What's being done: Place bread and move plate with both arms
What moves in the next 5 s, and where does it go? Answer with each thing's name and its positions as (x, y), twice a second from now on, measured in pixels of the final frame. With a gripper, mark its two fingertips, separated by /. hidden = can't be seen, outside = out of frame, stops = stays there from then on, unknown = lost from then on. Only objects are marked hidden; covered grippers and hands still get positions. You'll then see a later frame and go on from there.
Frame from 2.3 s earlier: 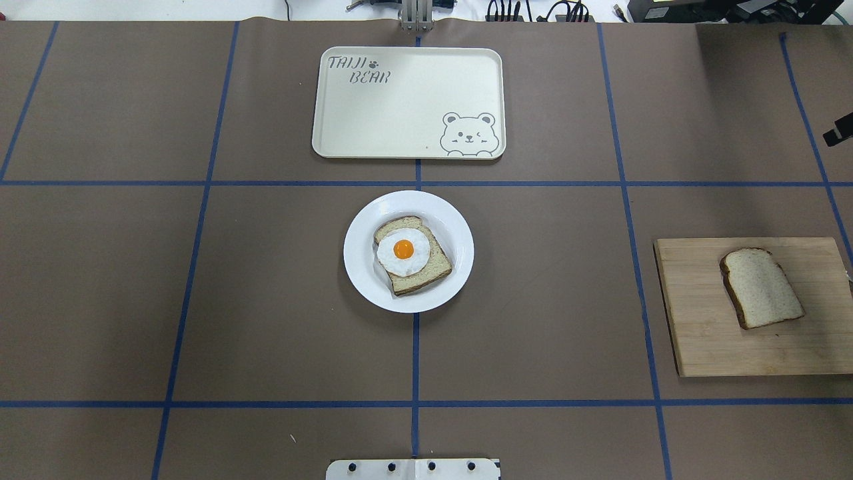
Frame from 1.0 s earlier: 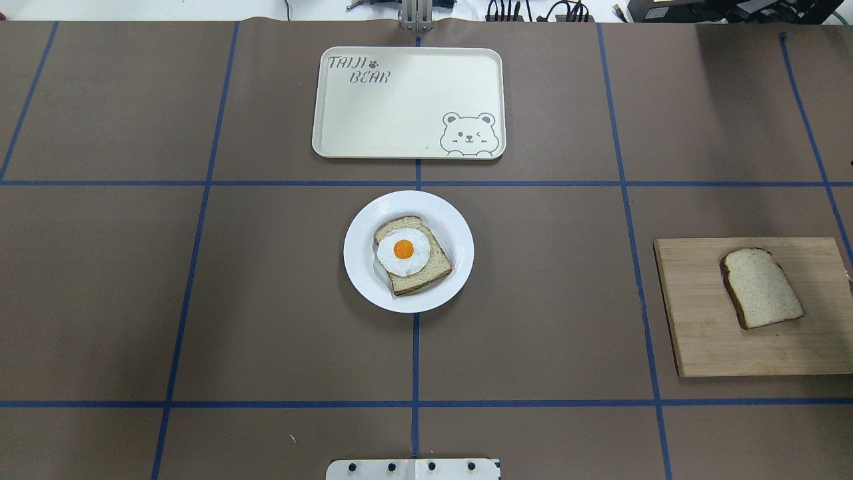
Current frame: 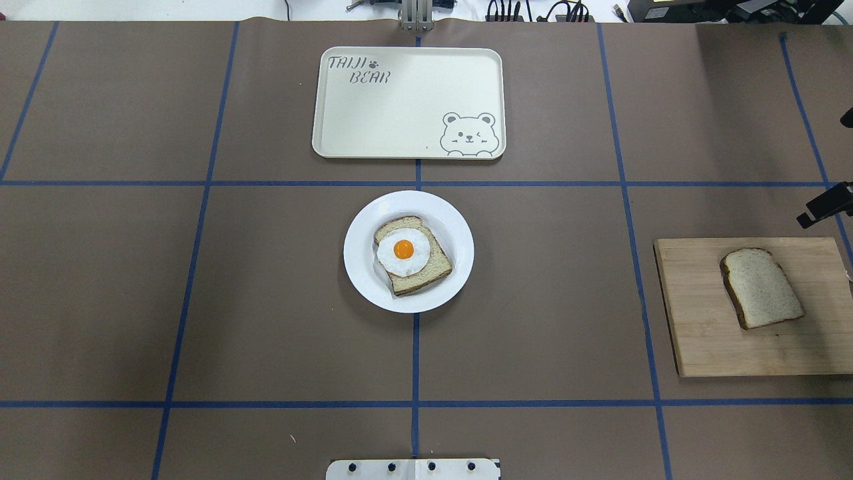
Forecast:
plain bread slice: (761, 287) (761, 287) (761, 287) (761, 287) (761, 287) (758, 288) (743, 284) (697, 243) (640, 190) (501, 188) (424, 209)
robot's right gripper: (802, 222)/(844, 211) (787, 244)/(826, 237) (782, 267)/(818, 260) (778, 277)/(809, 270) (773, 278)/(794, 274) (781, 277)/(781, 277) (773, 271)/(773, 271) (751, 245)/(751, 245) (675, 174)/(676, 174) (533, 169)/(534, 169) (444, 209)/(444, 209)

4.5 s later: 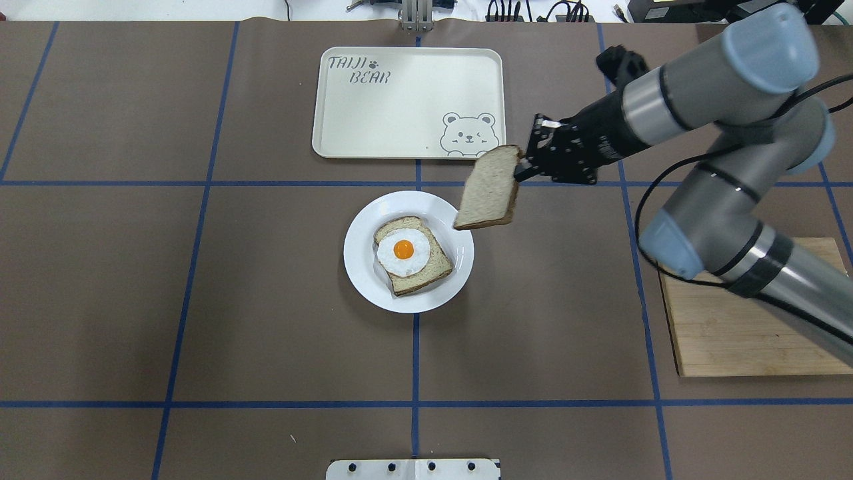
plain bread slice: (489, 189) (423, 211) (410, 243) stops
robot's left gripper: outside outside outside outside outside outside (17, 147)/(69, 134) (231, 214)/(276, 195) (312, 258)/(348, 235) (333, 268)/(362, 248) (344, 272)/(365, 257)
robot's right gripper: (521, 173)/(522, 173) (444, 212)/(444, 212) (430, 228)/(431, 228) (424, 227)/(424, 227) (428, 227)/(429, 227) (423, 224)/(455, 221) (494, 181)/(535, 185) (605, 154)/(645, 161) (677, 156)/(716, 160) stops

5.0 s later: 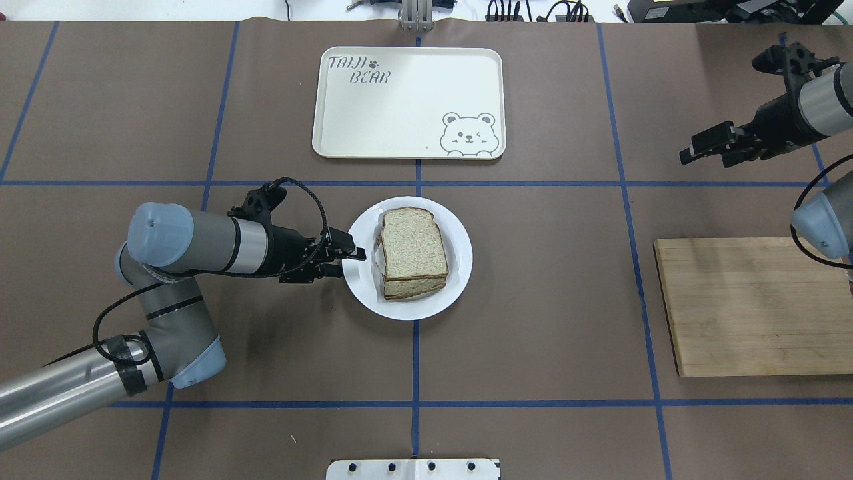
plain bread slice: (413, 244) (413, 244) (417, 243) (421, 218) (419, 172) (413, 117) (414, 81) (408, 81) stops
round white plate: (407, 257) (407, 257) (410, 256) (413, 233) (412, 188) (410, 133) (413, 95) stops
bread slice with fried egg: (409, 261) (409, 261) (413, 260) (417, 237) (416, 194) (413, 139) (417, 100) (411, 99) stops
robot's left gripper: (343, 272)/(365, 256) (352, 275)/(369, 263) (363, 273)/(368, 269) (368, 264)/(369, 263) (369, 210)/(370, 208) (378, 155)/(379, 152) (395, 128)/(395, 126) (394, 127)/(394, 125) (384, 150)/(391, 119) (348, 177)/(357, 134) (272, 176)/(295, 142)
robot's right gripper: (682, 158)/(722, 161) (682, 158)/(721, 160) (684, 158)/(723, 161) (688, 155)/(728, 158) (707, 157)/(747, 161) (735, 176)/(776, 181) (745, 187)/(787, 192) (746, 188)/(788, 192) (745, 187)/(786, 191) (748, 185)/(790, 190) (762, 176)/(804, 182)

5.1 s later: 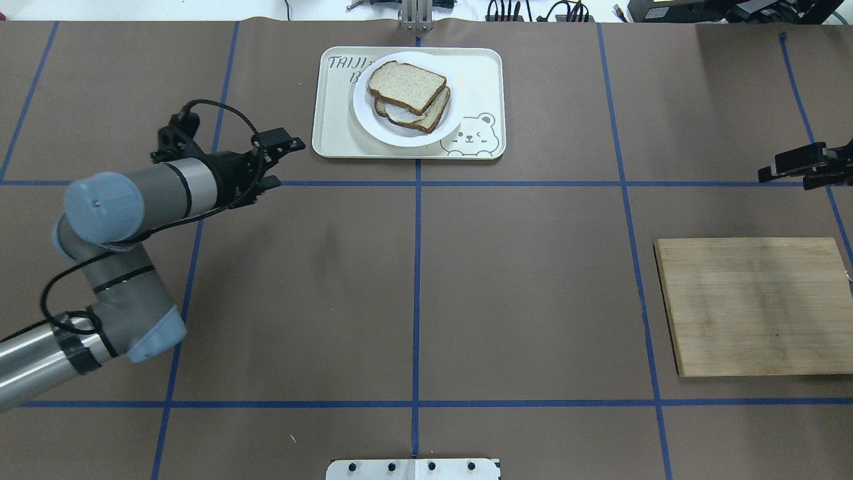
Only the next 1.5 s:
robot's left gripper: (248, 169)/(275, 139) (102, 134)/(151, 134) outside/(10, 147) outside
robot's right gripper: (766, 173)/(809, 179) (817, 144)/outside (845, 163)/outside (829, 175)/outside

